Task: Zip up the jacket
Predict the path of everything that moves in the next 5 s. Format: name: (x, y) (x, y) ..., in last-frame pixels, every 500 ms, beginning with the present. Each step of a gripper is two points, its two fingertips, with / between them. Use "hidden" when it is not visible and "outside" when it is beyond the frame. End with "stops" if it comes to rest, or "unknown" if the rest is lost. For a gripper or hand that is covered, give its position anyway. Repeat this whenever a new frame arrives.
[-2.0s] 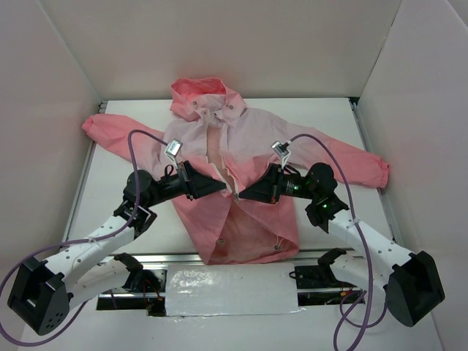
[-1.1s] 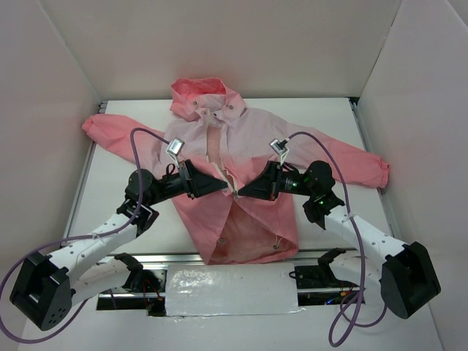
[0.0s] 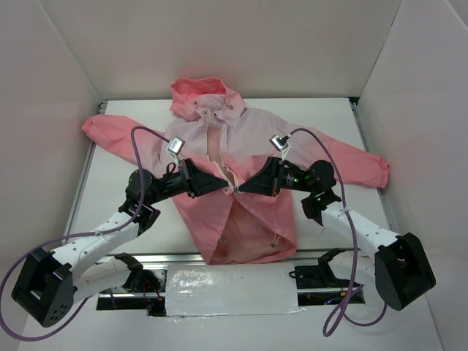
robot's left gripper: (228, 181)/(228, 181) (229, 182)/(229, 182) (230, 182)/(230, 182) (231, 181)/(231, 181) (231, 180)/(231, 180) (232, 177)/(232, 177) (236, 183)/(236, 183) (236, 191)/(236, 191) (236, 196)/(236, 196) stops
robot's right gripper: (239, 186)/(239, 186) (238, 187)/(238, 187) (236, 184)/(236, 184) (238, 182)/(238, 182) (237, 179)/(237, 179) (237, 176)/(237, 176) (239, 181)/(241, 181) (244, 175)/(255, 177) (241, 192)/(248, 196) (235, 201)/(243, 206) (235, 204)/(243, 210)

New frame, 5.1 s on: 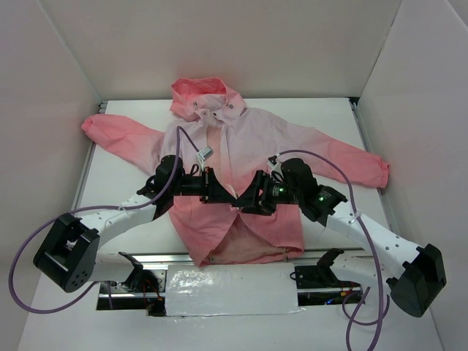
robot's right gripper: (234, 204)/(242, 210) (232, 204)/(240, 211) (232, 208)/(241, 215) (230, 206)/(237, 213) (232, 213)/(242, 222) (234, 205)/(243, 214) (232, 199)/(240, 208) (232, 200)/(241, 210) (232, 199)/(241, 208) (233, 199)/(239, 207) (238, 204)/(238, 205)

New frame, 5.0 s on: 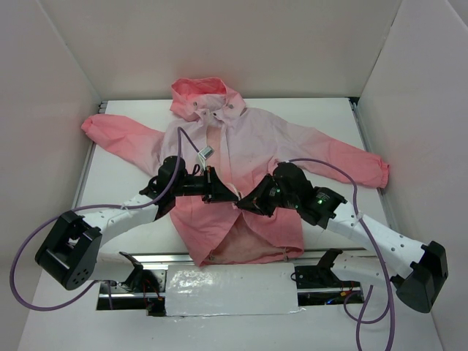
robot's left gripper: (238, 197)/(238, 197) (238, 198)/(238, 198) (238, 196)/(238, 196) (235, 200)/(235, 200) (236, 198)/(237, 198) (238, 198)/(240, 196) (240, 197)/(240, 196) (240, 195)/(240, 195) (238, 185)/(238, 185) (236, 187)/(236, 187) (240, 195)/(240, 195)
robot's right gripper: (238, 204)/(238, 205) (239, 205)/(239, 205) (238, 199)/(238, 199) (236, 202)/(236, 202) (238, 200)/(238, 200) (240, 199)/(240, 199) (240, 200)/(240, 200) (241, 198)/(241, 198) (235, 184)/(235, 184) (233, 185)/(233, 185) (239, 193)/(239, 193)

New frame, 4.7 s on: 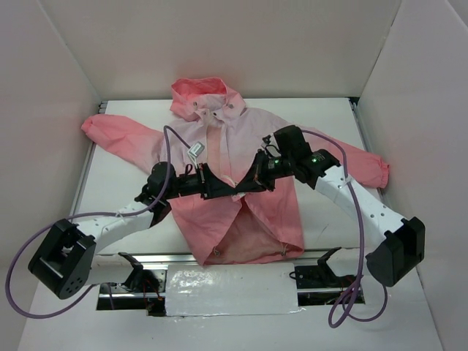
pink hooded jacket: (233, 170) (233, 170) (233, 170) (233, 170) (237, 166) (259, 149) (263, 150) (261, 158) (264, 159) (271, 157) (280, 152)
robot's left gripper: (237, 191)/(237, 191) (239, 195)/(239, 195) (244, 198)/(244, 198) (241, 208)/(241, 208) (236, 209)/(236, 209) (226, 195)/(226, 195) (229, 204)/(229, 204) (226, 210)/(226, 210) (216, 212)/(216, 212) (218, 219)/(218, 219) (216, 217)/(216, 217)
robot's right gripper: (236, 189)/(236, 189) (237, 192)/(237, 192) (227, 165)/(227, 165) (233, 159)/(233, 159) (246, 107)/(246, 107) (276, 64)/(276, 64) (284, 76)/(284, 76) (285, 75)/(285, 75) (289, 69)/(289, 69) (318, 61)/(318, 61) (312, 34)/(312, 34)

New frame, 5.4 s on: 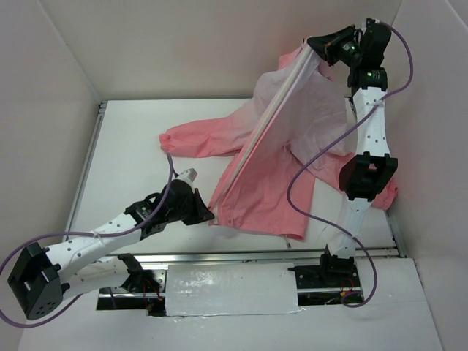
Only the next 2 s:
pink hooded jacket: (281, 150) (277, 159) (270, 164) stops
robot's left gripper: (212, 217)/(212, 217) (229, 232)/(229, 232) (214, 214)/(235, 217) (165, 164)/(186, 152) (111, 152)/(134, 136)
robot's right gripper: (310, 39)/(310, 39) (286, 57)/(286, 57) (270, 48)/(282, 61) (294, 105)/(313, 119) (325, 152)/(350, 164)

